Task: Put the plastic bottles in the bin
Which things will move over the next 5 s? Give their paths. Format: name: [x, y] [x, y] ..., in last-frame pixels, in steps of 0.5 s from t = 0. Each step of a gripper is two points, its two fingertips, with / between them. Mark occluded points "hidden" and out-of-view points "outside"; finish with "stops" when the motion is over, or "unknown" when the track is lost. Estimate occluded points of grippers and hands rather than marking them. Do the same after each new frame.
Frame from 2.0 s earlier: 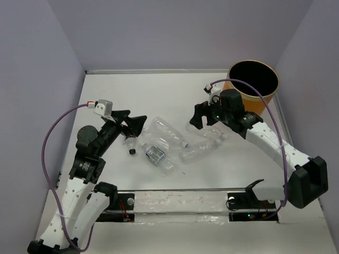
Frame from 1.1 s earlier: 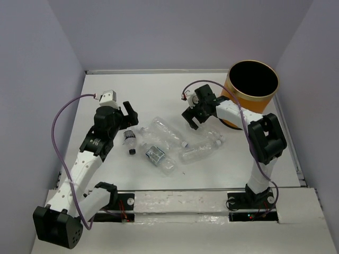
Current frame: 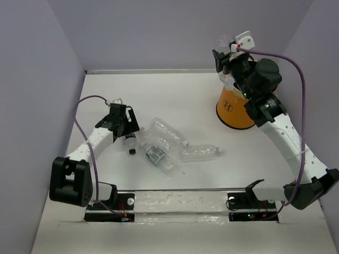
clear plastic bottle: [226, 62] [250, 69] hidden hidden hidden hidden hidden hidden hidden hidden hidden
small bottle with black cap: [130, 139] [130, 139] [130, 139] [133, 108] [164, 106] [170, 110] [196, 96] [256, 71] hidden hidden hidden
robot's left gripper: [119, 133]/[136, 127] [120, 133]/[136, 128] [125, 133]/[134, 130] [126, 103]/[136, 99] [158, 99]/[167, 97] [164, 103]/[174, 101] [149, 105]/[164, 101] [137, 142]/[153, 137] [135, 131]/[152, 128] [114, 109]/[134, 105] [99, 113]/[119, 106]
robot's right gripper: [216, 47]/[229, 41] [247, 51]/[262, 50] [230, 58]/[248, 54] [195, 101]/[205, 96] [162, 122]/[169, 114] [164, 115]/[170, 111] [181, 98]/[190, 93] [251, 62]/[265, 65] [221, 73]/[239, 73] [155, 151]/[167, 139] [145, 155]/[157, 143]

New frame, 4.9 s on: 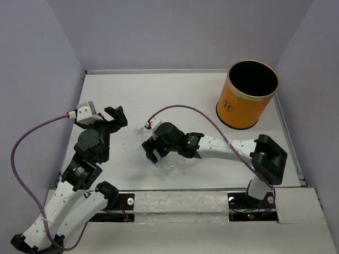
bottle with blue label: [159, 158] [159, 158] [155, 155] [207, 64] [235, 81] [247, 90] stops
clear plastic bottle: [199, 153] [199, 153] [199, 153] [199, 153] [199, 153] [199, 152] [199, 153] [198, 152] [202, 151] [212, 126] [237, 75]
robot's left gripper: [100, 112]/[120, 106] [97, 113]/[117, 106] [96, 113]/[116, 105] [101, 112]/[120, 106] [120, 110]/[139, 109] [131, 112]/[149, 113] [127, 109]/[146, 110] stops
robot's right gripper: [147, 155]/[159, 143] [147, 161]/[158, 148] [145, 158]/[152, 150] [201, 59]/[214, 57] [255, 53]/[275, 58] [201, 90]/[218, 88] [208, 135]/[221, 143] [201, 140]/[213, 149] [207, 137]/[215, 142] [214, 115]/[224, 118] [249, 55]/[264, 59]

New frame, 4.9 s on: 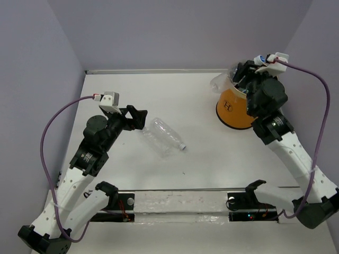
clear plastic bottle: [235, 74] [242, 80] hidden hidden [250, 87] stops
clear plastic bottle: [168, 134] [168, 134] [168, 134] [169, 133] [169, 133] [176, 116] [226, 76] [246, 69] [245, 82] [245, 85] [242, 84]
clear plastic bottle: [156, 142] [156, 142] [156, 142] [156, 141] [156, 141] [156, 141] [157, 142] [157, 142] [157, 142] [157, 141] [158, 133]
robot's left gripper: [127, 108]/[146, 110] [128, 108]/[146, 110] [122, 108]/[140, 107] [101, 109]/[119, 104] [103, 109]/[122, 103] [104, 109]/[123, 104] [113, 108]/[131, 105] [114, 107]/[132, 105] [112, 107]/[130, 105] [105, 108]/[124, 104] [105, 108]/[124, 104]
robot's right gripper: [242, 62]/[256, 65] [272, 49]/[289, 54] [218, 56]/[234, 52] [162, 125]/[172, 115] [158, 131]/[166, 122] [164, 119]/[169, 114] [244, 29]/[258, 28] [251, 57]/[272, 60] [170, 89]/[187, 80] [145, 133]/[156, 121] [149, 137]/[155, 131]

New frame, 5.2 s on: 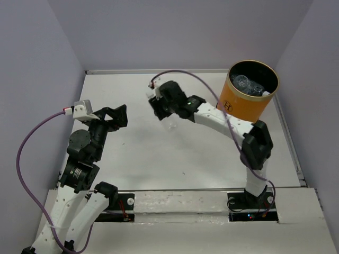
clear plastic bottle: [250, 87] [250, 87] [249, 88] [249, 88] [249, 88] [247, 88] [223, 87] [219, 88] stops
clear plastic bottle: [242, 84] [242, 84] [240, 84] [238, 88] [238, 88] [236, 88] [211, 90] [208, 91] stops
clear plastic bottle: [162, 111] [280, 45] [274, 68] hidden hidden hidden hidden hidden hidden hidden hidden
orange bin with gold rim: [247, 95] [247, 95] [246, 96] [246, 96] [246, 96] [244, 96] [221, 96] [218, 96] stops
robot's left gripper: [106, 108]/[124, 104] [107, 108]/[126, 105] [108, 108]/[127, 105] [108, 108]/[127, 105] [111, 107]/[129, 105] [113, 108]/[131, 105] [113, 108]/[131, 106] [115, 109]/[133, 108] [121, 112]/[139, 113] stops
robot's right gripper: [157, 112]/[165, 106] [276, 38]/[290, 43] [262, 60]/[282, 66] [270, 54]/[283, 58] [261, 64]/[278, 70] [275, 80]/[282, 83] [240, 77]/[252, 82] [261, 67]/[276, 73] [269, 97]/[285, 100] [276, 101]/[292, 100] [279, 104]/[289, 102]

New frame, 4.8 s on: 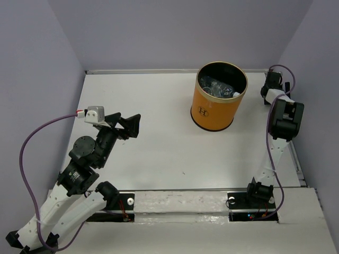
clear plastic bottle: [219, 88] [219, 88] [219, 88] [219, 88] [219, 88] [219, 88] [219, 88] [220, 87] [226, 81] [229, 76] [227, 76]
clear plastic bottle: [208, 91] [208, 91] [208, 91] [208, 91] [208, 91] [208, 91] [208, 91] [209, 90] [215, 85] [219, 81] [218, 82]
clear plastic bottle: hidden hidden hidden [273, 100] [270, 110] [270, 103] [264, 67] [222, 67] [230, 65] [232, 65] [224, 69]
orange bin with gold rim: [218, 96] [218, 96] [218, 96] [218, 96] [218, 96] [218, 96] [218, 96] [219, 95] [223, 90] [225, 86] [223, 86]
robot's left gripper: [121, 113]/[139, 114] [121, 113]/[140, 114] [121, 113]/[140, 114] [122, 113]/[141, 114] [123, 113]/[142, 114] [124, 113]/[142, 115] [129, 113]/[148, 115] stops
robot's right gripper: [277, 103]/[291, 101] [279, 103]/[289, 101] [285, 83]/[293, 85] [278, 74]/[290, 80] [269, 105]/[283, 113] [268, 105]/[277, 110] [264, 47]/[277, 51] [214, 62]/[225, 59] [221, 64]/[233, 60] [226, 58]/[238, 56] [218, 64]/[237, 60]

